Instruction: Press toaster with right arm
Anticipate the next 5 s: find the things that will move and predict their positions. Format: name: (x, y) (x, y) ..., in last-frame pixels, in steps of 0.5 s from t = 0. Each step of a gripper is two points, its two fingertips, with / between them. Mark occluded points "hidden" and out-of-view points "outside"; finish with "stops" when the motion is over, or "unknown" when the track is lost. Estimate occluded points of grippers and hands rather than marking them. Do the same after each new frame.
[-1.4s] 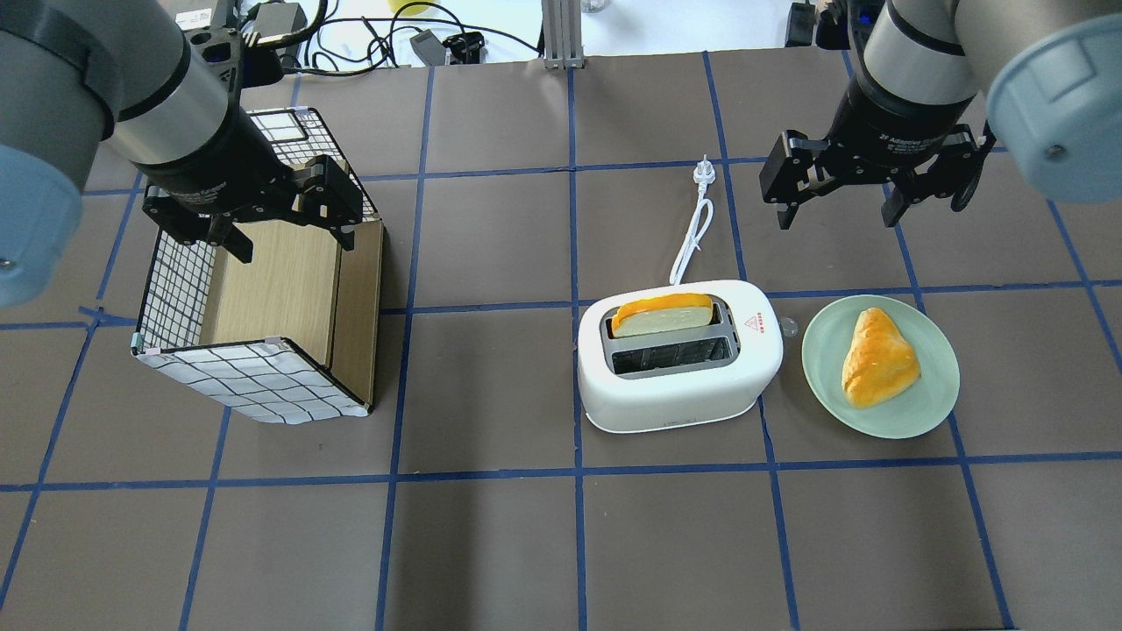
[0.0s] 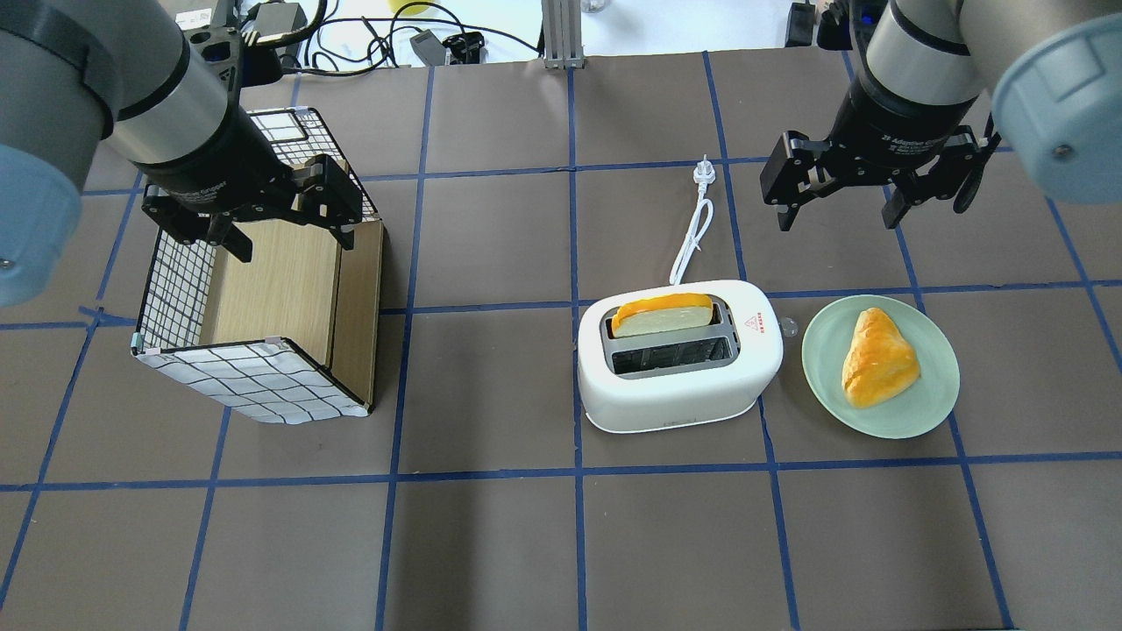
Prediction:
robot's right gripper: (788, 222)/(884, 221) (788, 224)/(883, 222) (791, 226)/(886, 225) (793, 222)/(889, 221) (795, 218)/(884, 217) (826, 224)/(838, 224) (836, 247)/(836, 247) (827, 290)/(827, 290) (813, 317)/(814, 317) (797, 320)/(797, 320) (792, 325)/(792, 325)

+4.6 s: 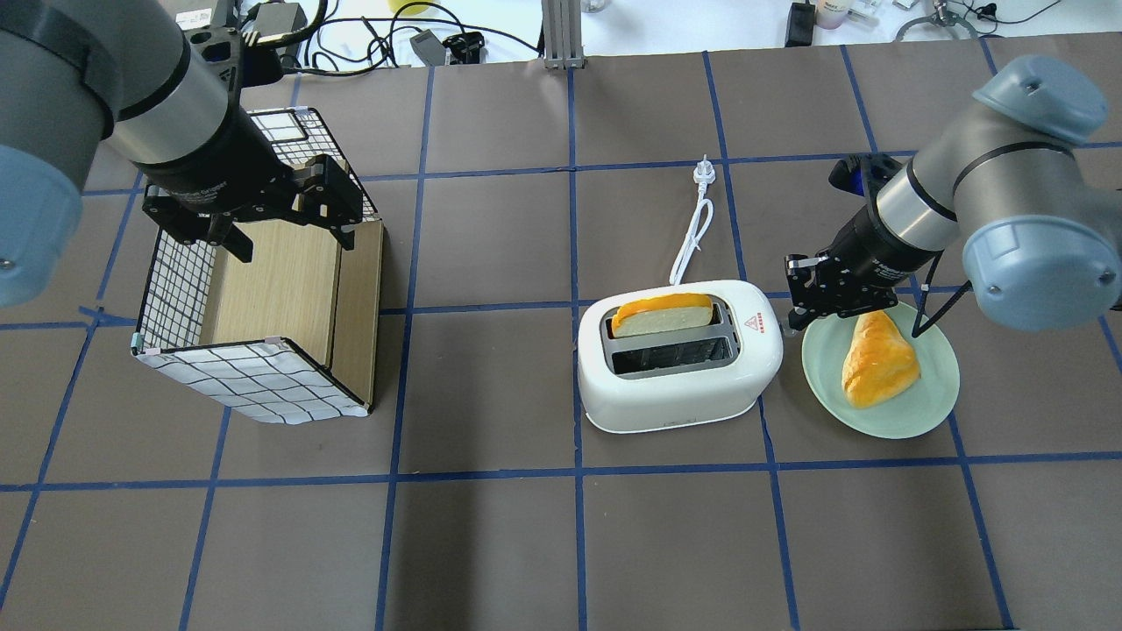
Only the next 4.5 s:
robot's right gripper: (796, 321)/(796, 321) (791, 326)/(791, 326) (786, 333)/(786, 333) (784, 336)/(785, 336) (783, 335)/(784, 335) (791, 327)/(791, 327) (806, 308)/(808, 309) (837, 267)/(890, 278) (871, 236)/(966, 249) (822, 225)/(919, 238)

